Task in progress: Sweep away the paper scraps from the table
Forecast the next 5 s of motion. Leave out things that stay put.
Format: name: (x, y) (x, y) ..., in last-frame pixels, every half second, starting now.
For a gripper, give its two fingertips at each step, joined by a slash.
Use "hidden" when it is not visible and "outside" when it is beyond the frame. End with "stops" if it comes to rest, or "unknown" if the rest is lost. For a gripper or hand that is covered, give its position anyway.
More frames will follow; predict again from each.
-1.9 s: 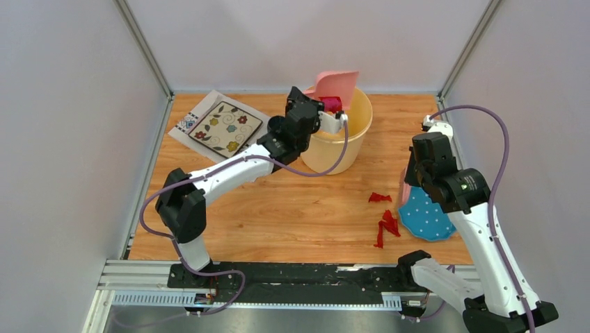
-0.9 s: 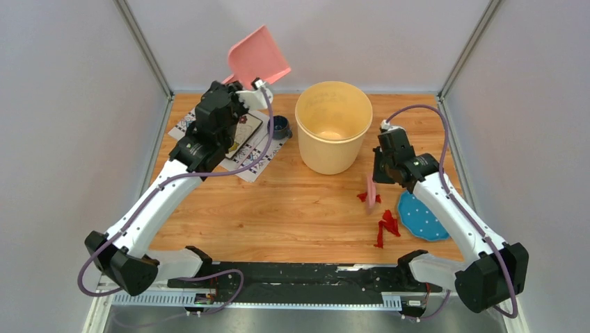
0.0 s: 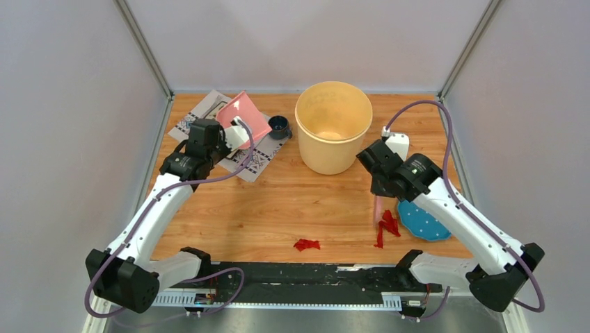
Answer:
pink dustpan: (241, 121) (243, 137) (243, 139) (241, 144) (242, 154) (256, 180) (262, 214) (272, 222) (278, 221) (287, 181) (298, 102)
pink hand brush: (378, 206) (388, 211) (342, 215) (307, 225) (299, 239) (300, 219) (352, 197) (311, 205) (310, 192) (379, 175) (401, 186)
small red paper scrap: (307, 244) (307, 244) (307, 244) (307, 244) (309, 244) (319, 227) (319, 225) (281, 230) (268, 228) (276, 191) (287, 120)
long twisted red paper scrap: (387, 227) (388, 228) (347, 233) (328, 233) (323, 232) (323, 227) (321, 222) (284, 230) (272, 224) (280, 185) (291, 112)
robot's left gripper: (209, 144)/(213, 149) (210, 159)/(214, 164) (210, 161)/(214, 166) (206, 165)/(210, 170) (208, 172)/(212, 176) (222, 194)/(226, 199) (226, 221)/(228, 226) (236, 230)/(236, 235) (242, 232)/(242, 237) (250, 206)/(251, 211) (255, 122)/(258, 128)
robot's right gripper: (382, 187)/(383, 187) (389, 190)/(390, 190) (351, 202)/(353, 202) (303, 192)/(305, 191) (296, 231)/(297, 230) (301, 206)/(302, 205) (354, 180)/(356, 180) (324, 196)/(325, 196) (314, 177)/(316, 177) (390, 168)/(392, 168) (408, 174)/(409, 175)

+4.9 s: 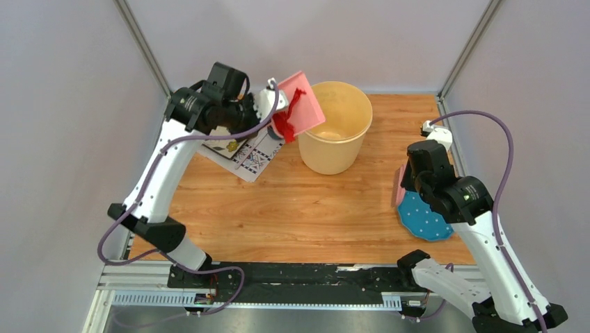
pink dustpan: (296, 106) (315, 76) (316, 72) (309, 79) (265, 122) (250, 190) (249, 203) (247, 206) stops
pink hand brush: (401, 186) (399, 186) (398, 187) (396, 187) (396, 187) (394, 188) (389, 188) (305, 181) (261, 189) (262, 202) (269, 199)
small red paper scrap: (284, 123) (312, 96) hidden hidden hidden hidden hidden hidden hidden hidden hidden
long twisted red paper scrap: (288, 115) (316, 87) hidden hidden hidden hidden hidden hidden hidden hidden hidden
robot's left gripper: (254, 129)/(257, 135) (274, 87)/(276, 94) (279, 73)/(278, 78) (272, 74)/(272, 79) (228, 131)/(232, 136) (218, 214)/(221, 218) (215, 219)/(221, 228) (218, 186)/(231, 201) (198, 175)/(217, 182) stops
robot's right gripper: (409, 174)/(410, 174) (406, 175)/(408, 176) (405, 176)/(407, 176) (405, 176)/(406, 177) (404, 177)/(406, 177) (401, 177)/(403, 177) (397, 177)/(399, 177) (318, 180)/(320, 178) (255, 195)/(255, 194) (252, 212)/(252, 211) (249, 232)/(254, 211)

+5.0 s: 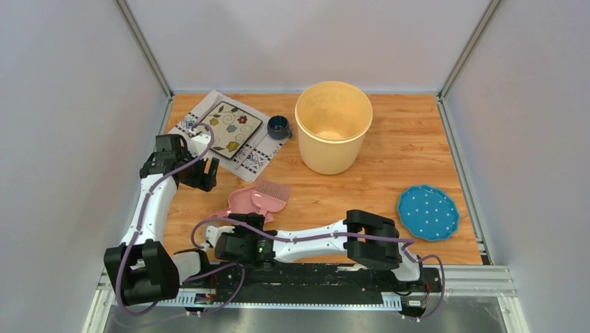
robot's left gripper: (196, 176)/(215, 183) (196, 177)/(216, 184) (196, 177)/(216, 184) (198, 178)/(217, 185) (198, 179)/(217, 186) (200, 182)/(219, 190) (208, 185)/(226, 191) (209, 180)/(228, 185) (204, 182)/(225, 186) (205, 172)/(227, 176) (210, 170)/(232, 175)
robot's right gripper: (249, 233)/(253, 213) (246, 266)/(245, 240) (281, 252)/(283, 233) (309, 226)/(318, 215) (334, 203)/(349, 200) (353, 195)/(376, 196) (380, 160)/(408, 165) (384, 157)/(412, 161) (383, 159)/(411, 163) (389, 163)/(417, 169) (383, 168)/(410, 171)

